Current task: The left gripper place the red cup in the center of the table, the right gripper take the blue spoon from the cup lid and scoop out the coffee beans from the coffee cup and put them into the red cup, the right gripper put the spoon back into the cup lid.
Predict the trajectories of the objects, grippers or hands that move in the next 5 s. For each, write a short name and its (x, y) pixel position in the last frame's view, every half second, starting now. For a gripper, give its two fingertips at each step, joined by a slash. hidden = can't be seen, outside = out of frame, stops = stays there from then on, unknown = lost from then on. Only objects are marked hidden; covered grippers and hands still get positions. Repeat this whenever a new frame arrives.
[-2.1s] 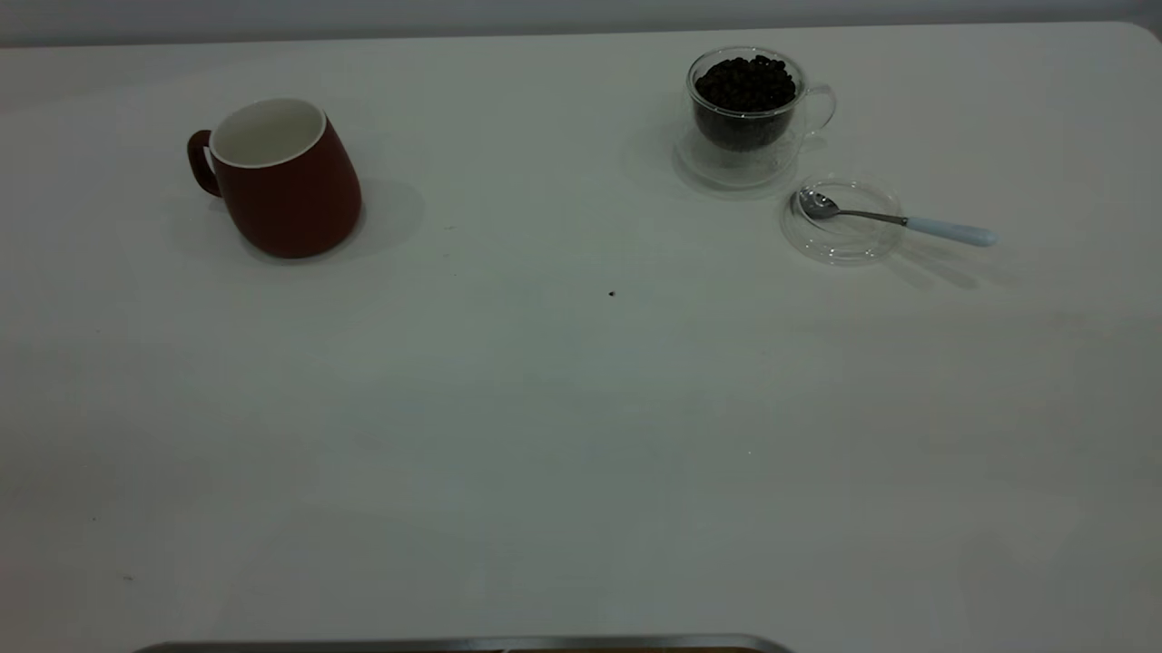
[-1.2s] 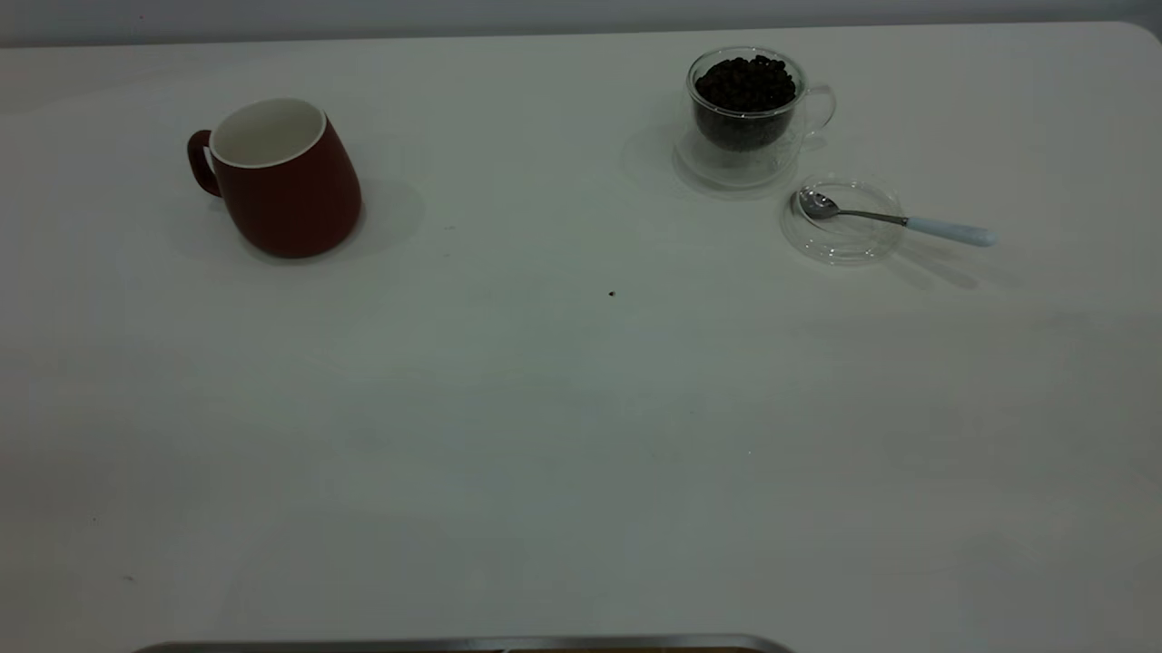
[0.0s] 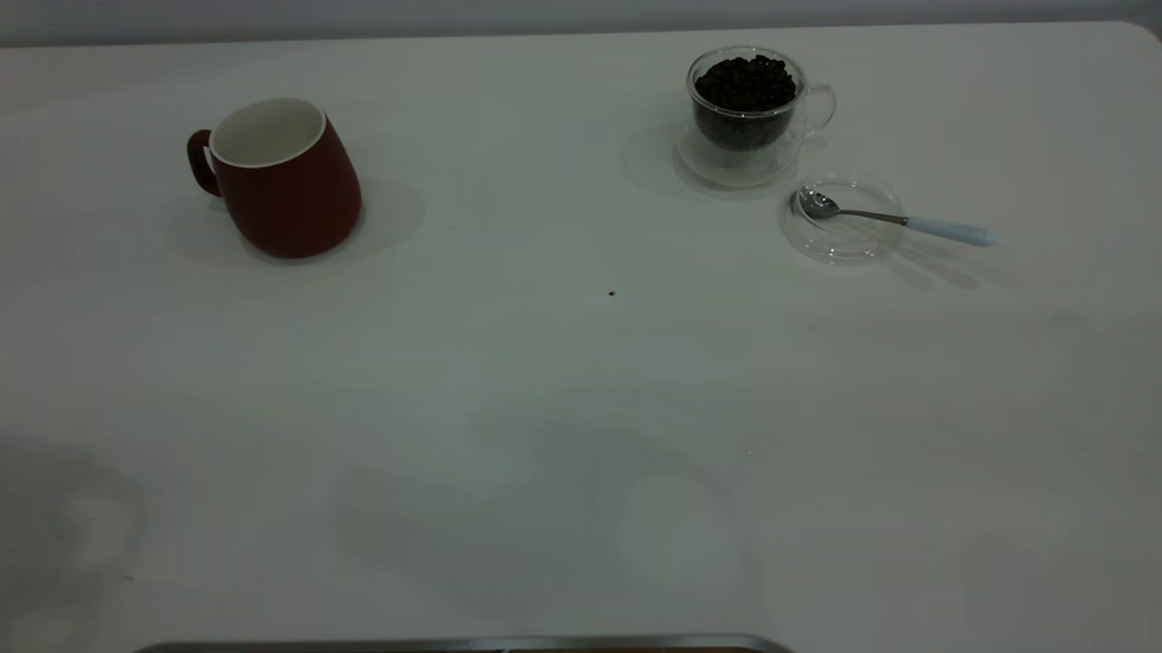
red cup: (283, 178) (283, 178) (283, 178) (284, 178) (296, 175) (384, 130) (478, 181) (510, 199) stops
robot's left gripper: outside outside/(39, 18) (147, 34)/(203, 61) (235, 121)/(281, 148) (258, 137)/(267, 143) (373, 76)/(379, 82) (478, 140)/(484, 147) (488, 153)/(494, 161) (484, 155)/(494, 167) (469, 96)/(509, 138) outside

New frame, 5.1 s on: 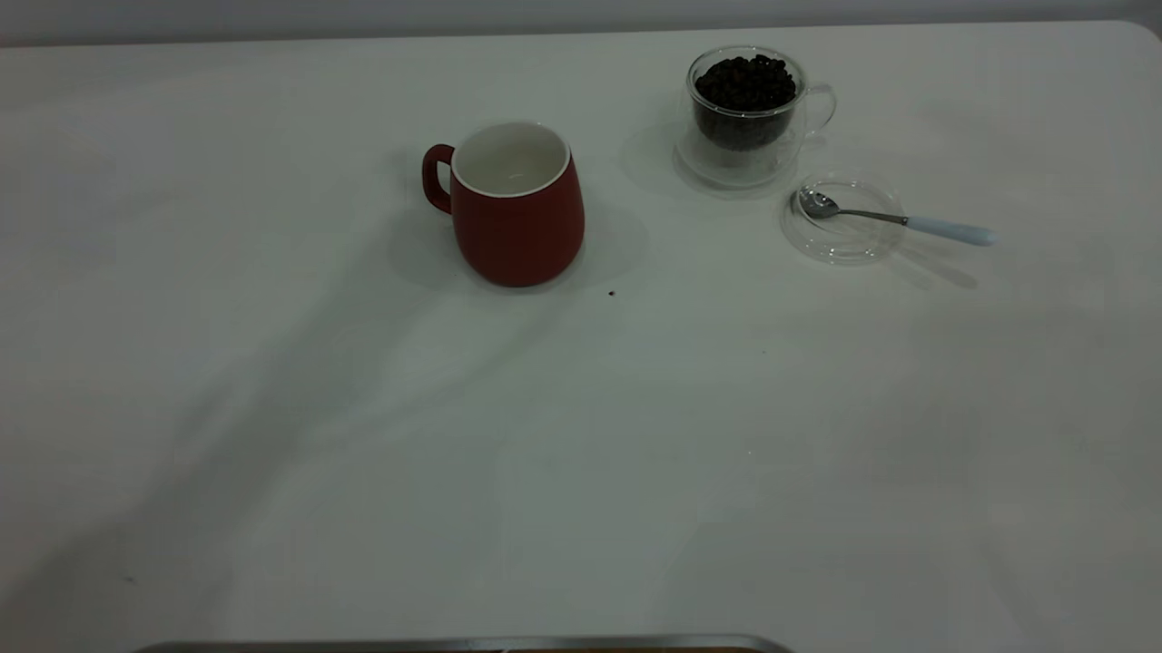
robot's right gripper: outside outside outside outside outside outside outside outside outside (1087, 37)/outside (1097, 83)/(1150, 115)

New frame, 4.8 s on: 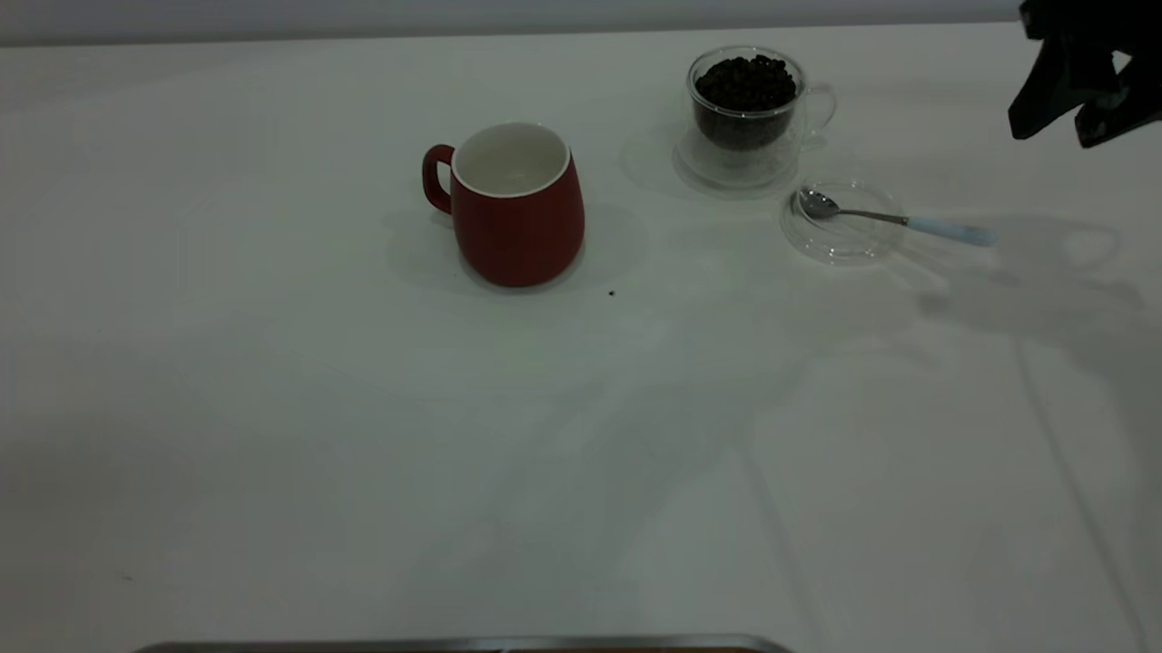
blue-handled spoon: (895, 219) (895, 219) (895, 219) (895, 219) (895, 219) (895, 219) (895, 219) (895, 218) (890, 208) (900, 200) (922, 114)
robot's right gripper: (1106, 80)/outside (1082, 122)/(1125, 165) (1072, 178)/(1106, 228) (1068, 220)/(1101, 268) (1047, 207)/(1075, 256) (1031, 206)/(1056, 254) (1018, 210)/(1041, 259) (1022, 220)/(1037, 251) (1015, 215)/(1020, 227) (1026, 201)/(1032, 213) (1079, 100)/(1086, 112)

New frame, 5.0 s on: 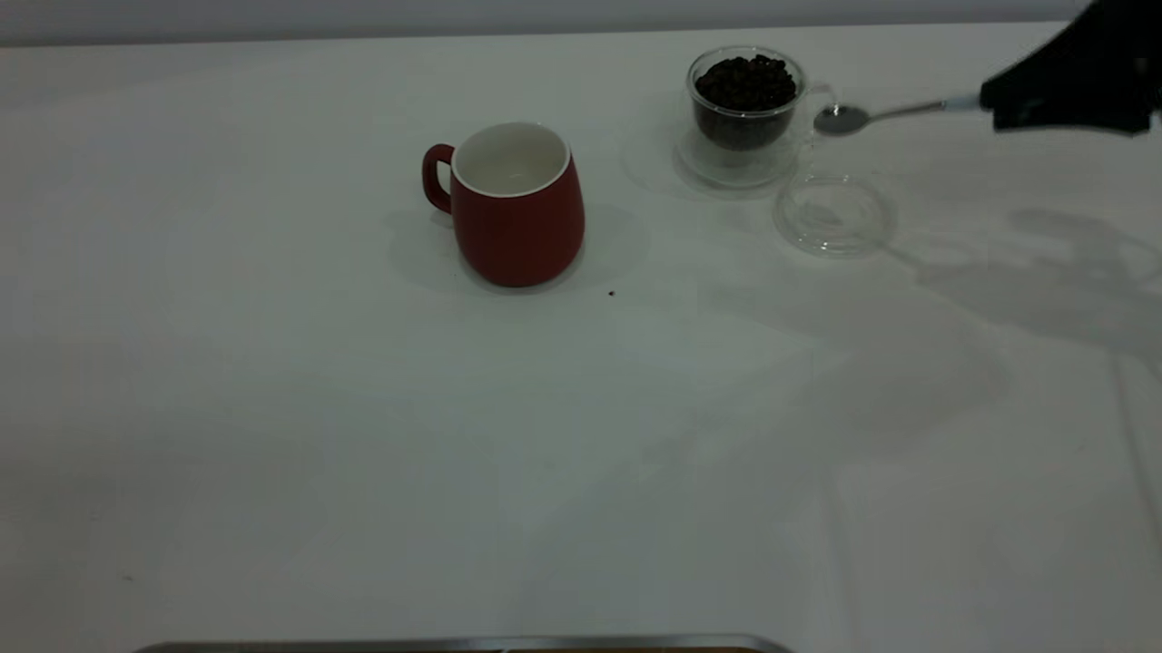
blue-handled spoon: (924, 107) (830, 6) (842, 20) (825, 43) (837, 65) (809, 84) (797, 89) (793, 98) (775, 91) (765, 75) (788, 80)
glass cup of coffee beans: (748, 116) (748, 116) (748, 116) (749, 117) (756, 120) (755, 120) (745, 121) (739, 122) (728, 123) stops
robot's right gripper: (1084, 87)/(1091, 99) outside outside outside outside (919, 25)/(929, 35) (929, 29)/(939, 39) (927, 46)/(935, 57) (906, 50)/(913, 61) (902, 29)/(908, 40) (922, 36)/(929, 47)

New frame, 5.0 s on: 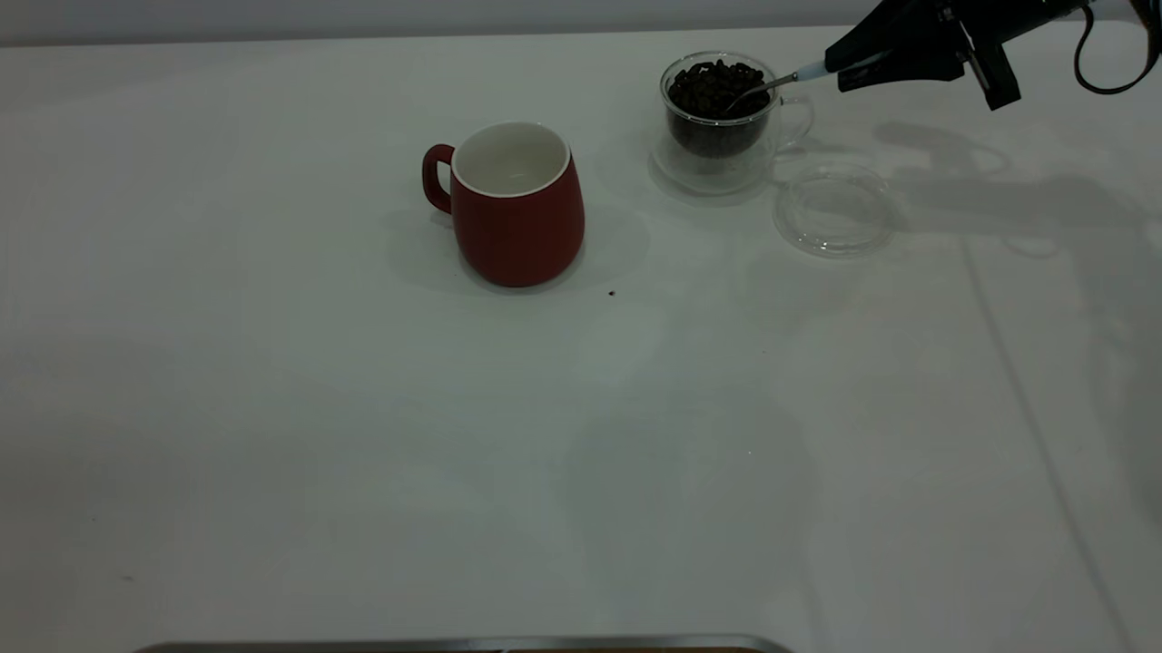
blue-handled spoon: (788, 80) (784, 79) (776, 57) (767, 35) (737, 26) (650, 78) (637, 91) (599, 112) (597, 108) (596, 104) (597, 67)
robot's right gripper: (922, 36)/(929, 47) (916, 37)/(922, 49) (914, 29)/(919, 42) outside/(922, 10) outside/(889, 5) (798, 28)/(803, 40) (784, 32)/(789, 44) (735, 53)/(741, 64) (722, 64)/(730, 70) (736, 39)/(743, 43) outside/(755, 4)

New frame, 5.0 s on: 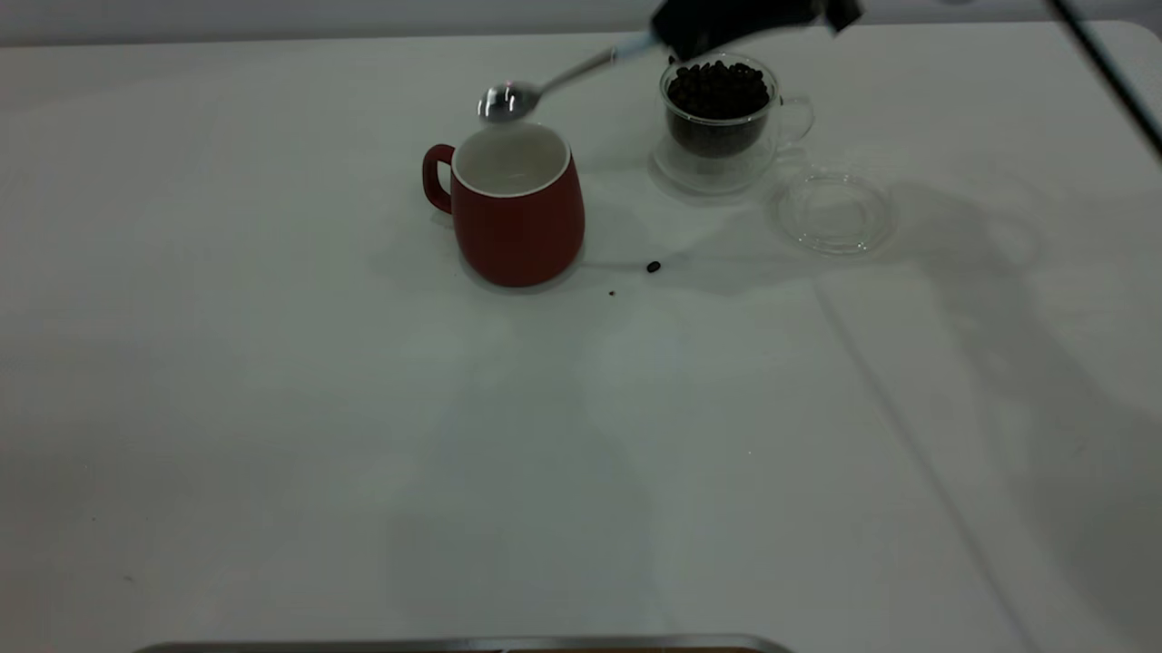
blue-handled spoon: (597, 63) hidden hidden (889, 162) (873, 189) (846, 202) (833, 219) (824, 226) (824, 232) stops
clear glass cup lid: (835, 212) (835, 212) (835, 212) (835, 212) (833, 212) (820, 207) (804, 210) (795, 215) stops
robot's right gripper: outside outside (1026, 103)/(1035, 120) (1013, 140)/(1019, 154) (992, 174)/(998, 188) (963, 203)/(969, 218) (946, 232)/(953, 253) (938, 232)/(945, 255) (940, 238)/(949, 267) stops

